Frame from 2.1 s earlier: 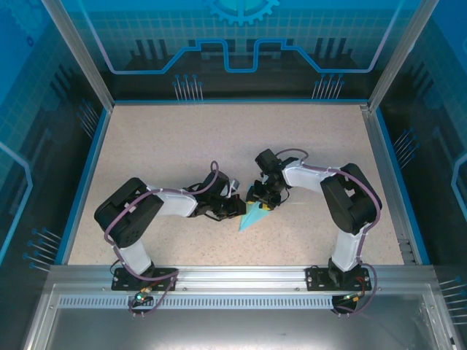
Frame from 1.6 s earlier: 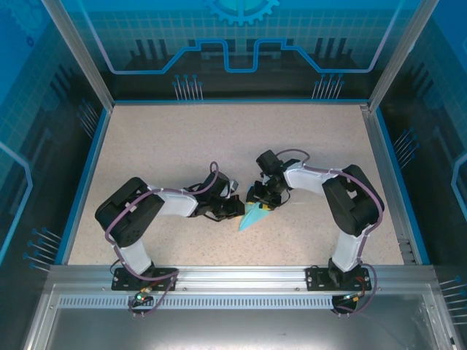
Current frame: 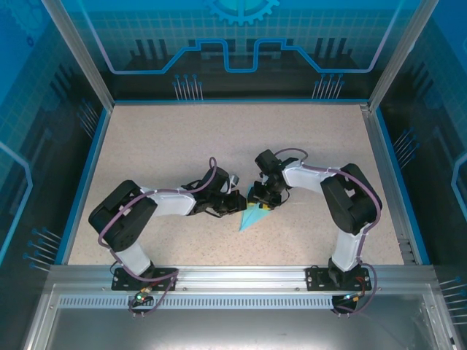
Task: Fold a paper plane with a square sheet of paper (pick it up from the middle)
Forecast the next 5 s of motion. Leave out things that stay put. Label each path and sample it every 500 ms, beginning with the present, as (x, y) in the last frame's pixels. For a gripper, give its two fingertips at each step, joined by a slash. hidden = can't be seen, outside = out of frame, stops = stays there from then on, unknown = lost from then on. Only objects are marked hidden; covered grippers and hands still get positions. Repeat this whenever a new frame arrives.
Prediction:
robot's right gripper: (252, 207)/(262, 210) (252, 207)/(262, 210) (252, 207)/(262, 210) (251, 205)/(261, 208) (254, 201)/(264, 204) (250, 202)/(254, 203) (249, 202)/(253, 203) (251, 205)/(254, 206) stops

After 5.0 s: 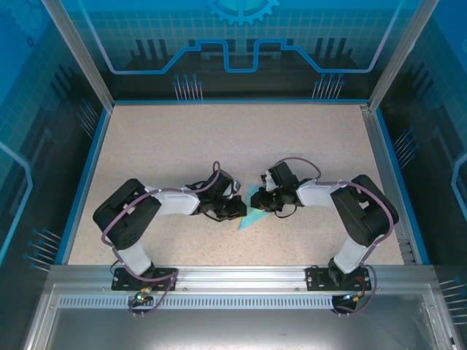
robot's right gripper: (251, 206)/(254, 207) (251, 206)/(254, 206) (250, 208)/(251, 208) (251, 207)/(253, 208) (254, 195)/(256, 195) (251, 204)/(253, 205) (258, 193)/(260, 194) (261, 179)/(263, 179) (252, 194)/(254, 195) (259, 186)/(261, 187) (267, 178)/(268, 179)

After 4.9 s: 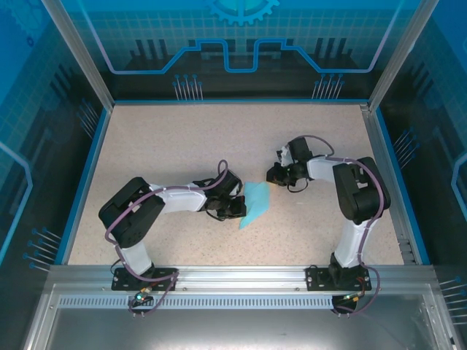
robot's left gripper: (243, 216)/(243, 216) (243, 215)/(243, 215) (243, 215)/(243, 215) (240, 208)/(240, 208) (244, 207)/(244, 207) (241, 214)/(242, 214) (238, 215)/(239, 215) (237, 216)/(238, 216) (236, 216)/(238, 215) (234, 220)/(236, 220) (233, 221)/(235, 221)
robot's right gripper: (266, 180)/(268, 180) (254, 201)/(255, 201) (249, 207)/(250, 207) (249, 207)/(250, 207) (249, 206)/(249, 207) (245, 205)/(246, 205) stops

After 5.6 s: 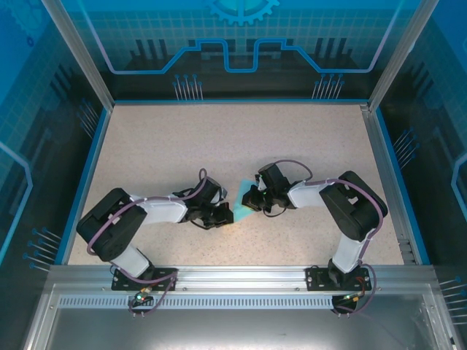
robot's right gripper: (243, 205)/(244, 205) (243, 205)/(244, 205) (243, 204)/(243, 205) (241, 199)/(241, 199) (237, 212)/(238, 212) (237, 211)/(238, 211) (246, 191)/(246, 191) (235, 210)/(235, 210) (241, 202)/(242, 202) (257, 180)/(258, 180) (244, 188)/(245, 188)

